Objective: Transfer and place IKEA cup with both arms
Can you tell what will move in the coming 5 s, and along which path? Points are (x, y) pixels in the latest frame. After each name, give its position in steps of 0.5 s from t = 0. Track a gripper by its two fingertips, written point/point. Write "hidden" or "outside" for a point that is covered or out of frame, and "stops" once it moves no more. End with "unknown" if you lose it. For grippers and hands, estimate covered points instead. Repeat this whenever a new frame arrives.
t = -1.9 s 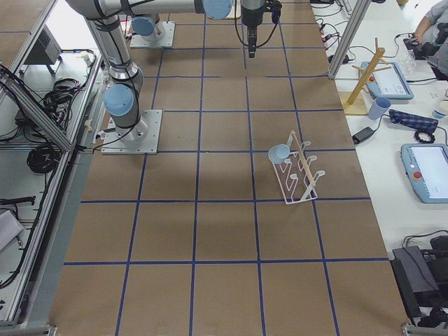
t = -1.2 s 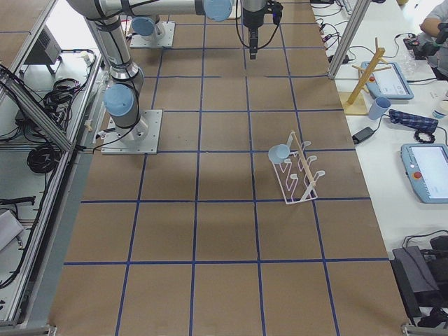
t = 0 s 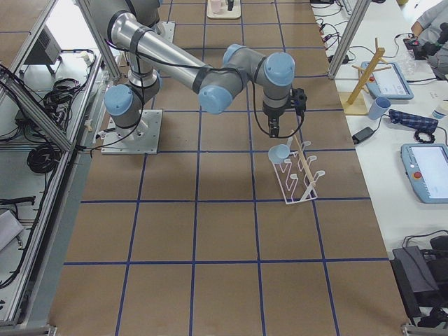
light blue cup: (279, 153) (279, 153) (279, 153) (279, 153) (279, 153) (279, 153) (279, 154) (280, 155) (284, 154) (287, 146) (280, 119)
robot's left gripper: (230, 12)/(231, 9) (234, 15)/(238, 5) (237, 16)/outside (238, 13)/outside (237, 13)/outside (236, 13)/outside stops
robot's right gripper: (271, 114)/(272, 135) (278, 133)/(278, 155) (281, 140)/(278, 161) (284, 140)/(281, 161) (282, 141)/(279, 162) (281, 142)/(279, 163) (281, 142)/(279, 163) (282, 146)/(280, 160) (286, 144)/(285, 158) (291, 136)/(290, 151) (285, 113)/(285, 129)

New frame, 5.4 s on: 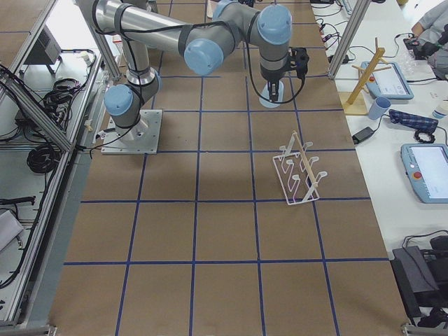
light blue cup: (272, 94) (259, 49) (250, 23) (243, 11) (235, 8) (231, 9) (228, 9) (228, 9) (228, 9) (229, 5) hidden
robot's left gripper: (235, 12)/outside (235, 12)/outside (235, 12)/outside (235, 12)/outside (235, 9)/outside (234, 6)/outside (231, 7)/outside (232, 6)/outside (232, 4)/outside outside outside
robot's right gripper: (273, 82)/(273, 98) (260, 35)/(263, 51) (250, 6)/(254, 23) outside/(249, 14) outside/(240, 13) outside/(234, 15) outside/(233, 15) outside/(234, 18) (237, 10)/(242, 32) (242, 33)/(247, 54) (246, 48)/(247, 66)

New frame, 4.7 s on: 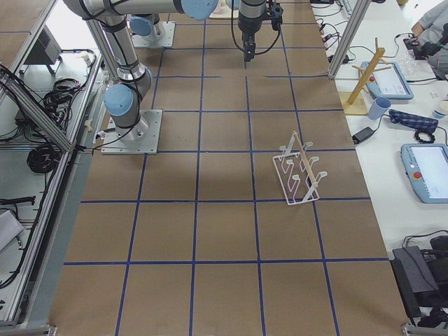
robot's left gripper: outside outside (262, 1)/outside (269, 5)/(270, 5) (268, 12)/(268, 12) (251, 14)/(251, 14) (241, 6)/(241, 6) outside outside outside (233, 5)/(232, 5)
robot's right gripper: (245, 41)/(247, 60) (248, 48)/(248, 65) (256, 45)/(255, 59) (256, 45)/(255, 58) (260, 44)/(258, 57) stops

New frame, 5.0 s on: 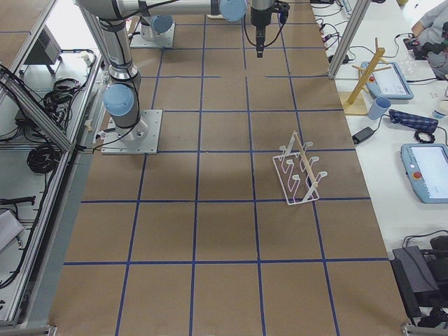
robot's left gripper: (233, 5)/(232, 5) (233, 9)/(233, 9) (232, 10)/(232, 11) (231, 5)/(230, 11) outside/(230, 2) outside outside outside outside outside outside

